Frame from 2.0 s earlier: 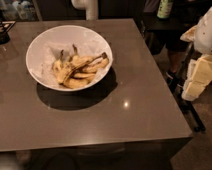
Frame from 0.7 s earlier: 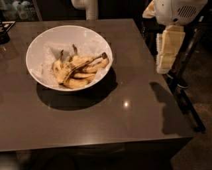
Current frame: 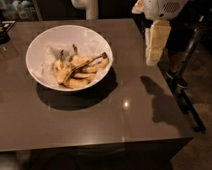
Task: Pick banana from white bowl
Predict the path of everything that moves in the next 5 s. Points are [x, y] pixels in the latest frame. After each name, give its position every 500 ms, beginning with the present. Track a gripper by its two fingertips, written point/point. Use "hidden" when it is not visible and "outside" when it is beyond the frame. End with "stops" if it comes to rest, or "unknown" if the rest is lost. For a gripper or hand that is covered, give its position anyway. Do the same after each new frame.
robot gripper: [151, 64]/[133, 12] [146, 60]/[127, 10] [142, 59]/[124, 11] [133, 57]/[114, 12] [127, 56]/[106, 14] [117, 57]/[99, 16] [106, 57]/[92, 18] [101, 58]/[86, 20] [96, 58]/[81, 21] [93, 61]/[77, 26] [90, 65]/[76, 34]

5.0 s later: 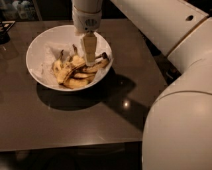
spotted yellow banana: [79, 66] [79, 66] [79, 66] [79, 66] [78, 66] [78, 65] [80, 65] [83, 65] [86, 65] [89, 68] [89, 74]
robot gripper: [90, 65]/[76, 34] [88, 69]/[75, 42] [87, 72]/[74, 49] [85, 73]/[73, 54] [83, 71]/[74, 58] [82, 69]/[76, 59] [83, 69]/[78, 58] [87, 68]/[81, 57] [91, 69]/[84, 57] [93, 71]/[87, 60] [94, 77]/[89, 64]

